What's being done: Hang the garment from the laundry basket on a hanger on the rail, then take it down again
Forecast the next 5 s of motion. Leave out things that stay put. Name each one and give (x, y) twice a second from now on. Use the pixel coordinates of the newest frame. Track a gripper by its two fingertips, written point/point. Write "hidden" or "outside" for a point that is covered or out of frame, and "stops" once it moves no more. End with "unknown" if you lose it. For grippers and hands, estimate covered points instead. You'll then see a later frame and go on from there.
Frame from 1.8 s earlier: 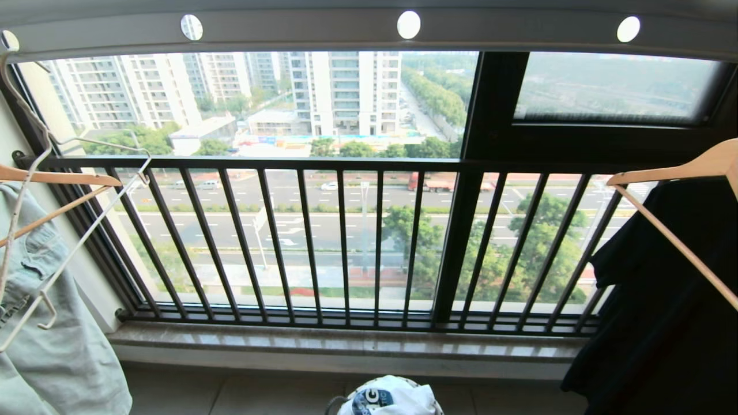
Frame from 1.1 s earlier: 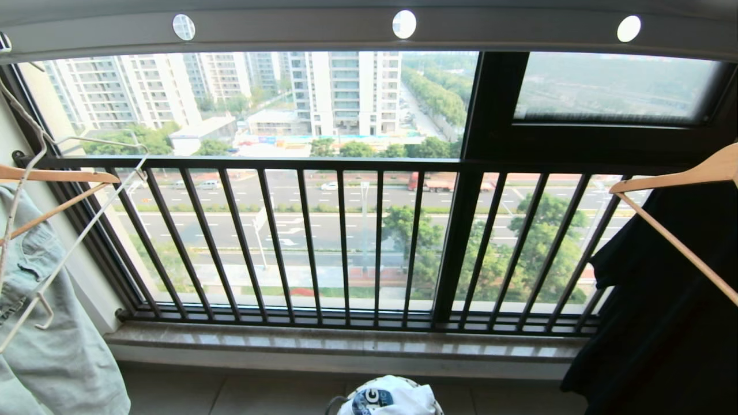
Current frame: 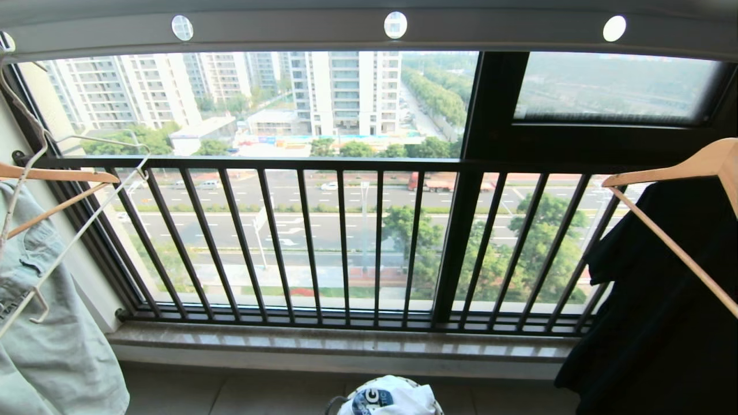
robot's left gripper: outside outside outside outside outside outside/(11, 189) outside/(68, 193) outside/(84, 210) outside/(91, 213) (11, 230)/(77, 218) (38, 224)/(45, 223)

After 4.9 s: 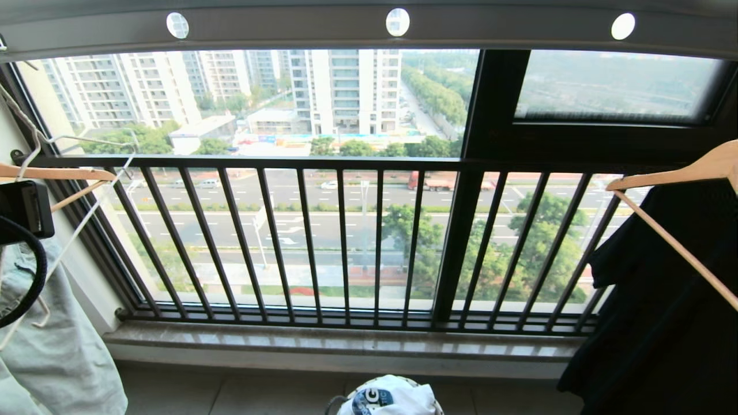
white wire hanger: (44, 199) (41, 197) (38, 195) (33, 193) (27, 189) (17, 182) (6, 174) (3, 169) (33, 198) (88, 229) (168, 247)
robot's left gripper: (39, 224)/(45, 223) (31, 221)/(38, 220) (26, 219)/(33, 218) (22, 218)/(28, 216) (15, 215)/(22, 214) (6, 211)/(13, 210) outside outside (1, 236)/(7, 236) (31, 289)/(35, 291) (119, 315)/(121, 318)

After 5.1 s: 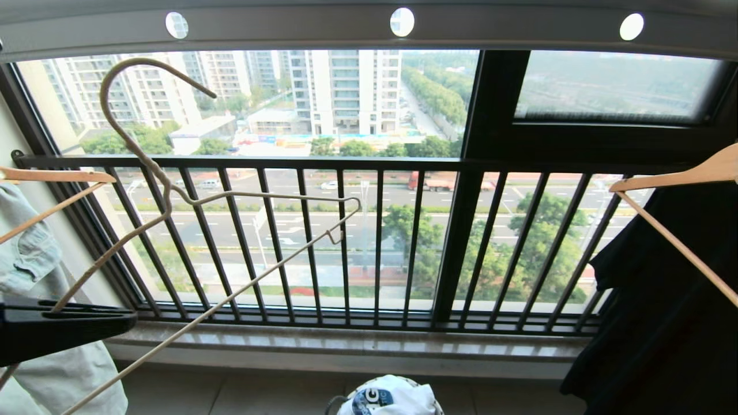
white wire hanger: (179, 249) (232, 280) (244, 272) (253, 282) (256, 284) (257, 282) stops
white T-shirt with blue print: (391, 406) (391, 406) (391, 406) (391, 406) (391, 406) (391, 405) (391, 404) (391, 401) (391, 399) (391, 394) (391, 388)
robot's left gripper: (129, 313)/(131, 316) (173, 347)/(176, 351) (201, 326)/(203, 330) (209, 332)/(211, 336) stops

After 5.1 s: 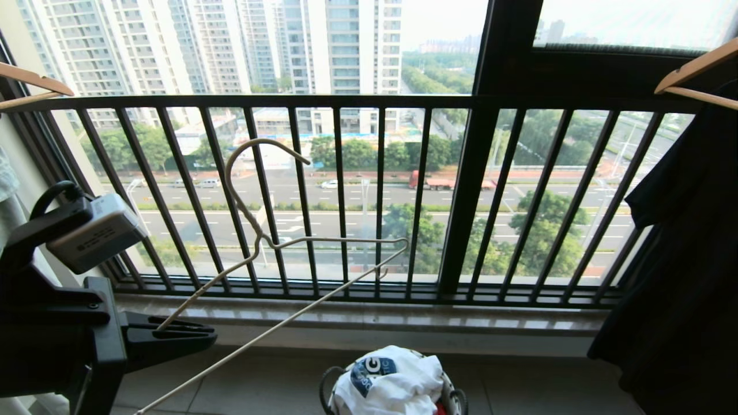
white wire hanger: (258, 278) (258, 277) (258, 277) (258, 276) (256, 274) (252, 270) (249, 266) (248, 264) (246, 262) (245, 259) (244, 256)
white T-shirt with blue print: (391, 386) (391, 375) (392, 365) (392, 355) (392, 349) (392, 347) (392, 346) (393, 345) (393, 342) (395, 333) (396, 323)
robot's left gripper: (212, 331)/(214, 335) (212, 331)/(214, 335) (211, 331)/(213, 336) (211, 330)/(213, 335) (209, 329)/(211, 333) (204, 327)/(207, 332) (203, 327)/(205, 331) (201, 326)/(204, 331) (200, 324)/(202, 328) stops

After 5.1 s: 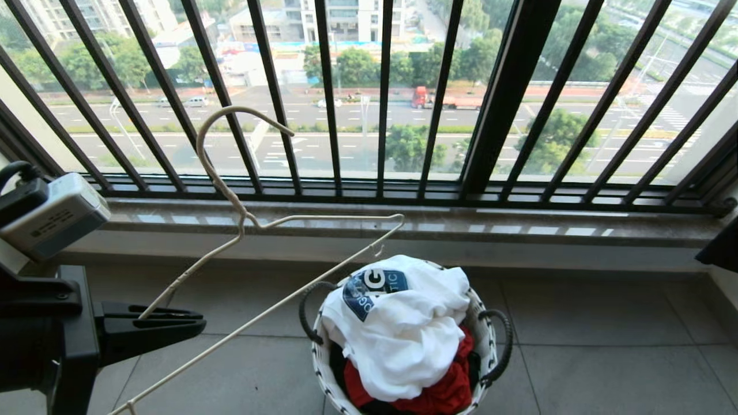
white wire hanger: (243, 255) (242, 254) (240, 252) (239, 242) (236, 227) (218, 213) (200, 192) (189, 170) (173, 143) (159, 128) (146, 119)
white T-shirt with blue print: (397, 320) (399, 314) (401, 308) stops
robot's left gripper: (200, 319)/(202, 323) (198, 318)/(201, 323) (198, 318)/(200, 322) (201, 311)/(203, 315) (206, 295)/(209, 299) (188, 287)/(190, 291) (176, 278)/(179, 282) (168, 248)/(170, 251) (156, 224)/(159, 225) (147, 206)/(151, 208) (135, 201)/(139, 202)
robot's right gripper: outside outside outside outside outside outside outside (621, 307)/(622, 306) (510, 283)/(511, 283) (424, 274)/(435, 267) (372, 279)/(407, 253)

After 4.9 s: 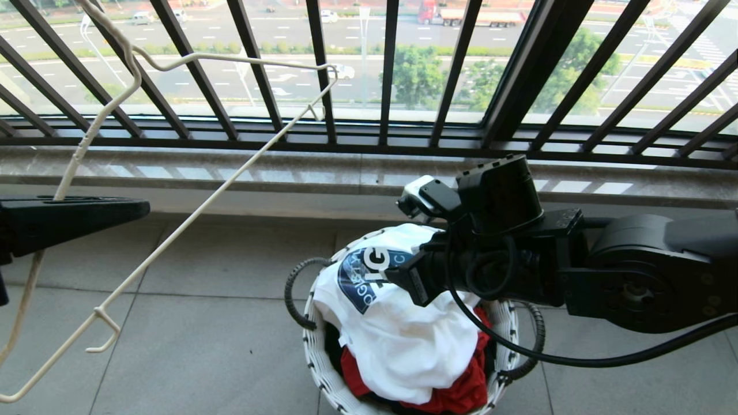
white wire hanger: (150, 121) (137, 114) (126, 106) (114, 96) (105, 89) (102, 85) (99, 82) (100, 82) (96, 79) (90, 74) (91, 73)
white T-shirt with blue print: (402, 307) (402, 307) (402, 307) (402, 308) (403, 309) (420, 307) (438, 306) (448, 307) stops
robot's left gripper: (138, 202)/(142, 203) (124, 197)/(128, 199) (113, 194)/(116, 195) (96, 186)/(99, 187) (86, 181)/(89, 182) (81, 179)/(83, 181) (78, 177)/(81, 178) (80, 176)/(83, 178) (80, 175)/(82, 177) (70, 169)/(73, 171) (72, 171)/(74, 173)
robot's right gripper: (382, 273)/(412, 251) (362, 303)/(400, 266) (365, 326)/(403, 278) (377, 328)/(402, 294) (399, 315)/(400, 314) (454, 312)/(455, 311) (513, 290)/(514, 289) (538, 306)/(539, 305) (526, 311)/(551, 287) (511, 290)/(553, 250) (481, 273)/(497, 255)

